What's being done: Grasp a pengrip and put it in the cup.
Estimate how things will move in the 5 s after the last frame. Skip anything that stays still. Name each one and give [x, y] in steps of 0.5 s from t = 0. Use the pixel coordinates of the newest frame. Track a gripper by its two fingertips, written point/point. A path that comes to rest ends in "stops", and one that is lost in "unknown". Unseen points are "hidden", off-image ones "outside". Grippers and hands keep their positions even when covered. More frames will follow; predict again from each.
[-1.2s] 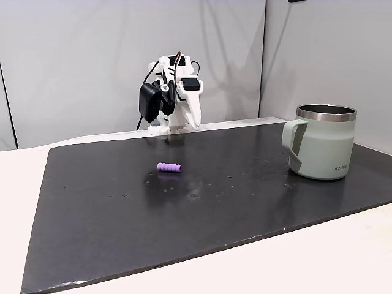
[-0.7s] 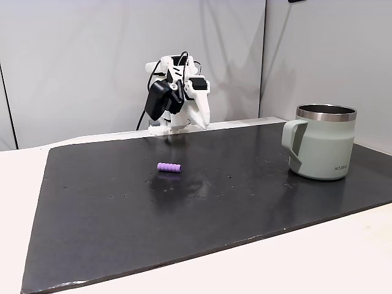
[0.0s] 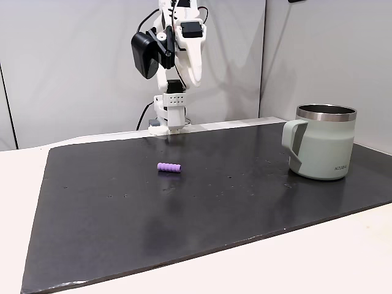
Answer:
purple ribbed pen grip: [169, 167] [169, 167] [169, 167] [169, 167] [169, 167] [176, 155] [189, 126] [233, 89] [287, 76] hidden hidden
white robot gripper: [198, 82]/[197, 86] [171, 115]/[171, 116] [167, 141]/[168, 138] [165, 159]/[168, 153] [164, 171]/[166, 165] [170, 160]/[172, 154] [183, 130]/[183, 126] [229, 92]/[226, 89] [288, 77]/[280, 79] [319, 77]/[305, 86] [343, 81]/[323, 96]

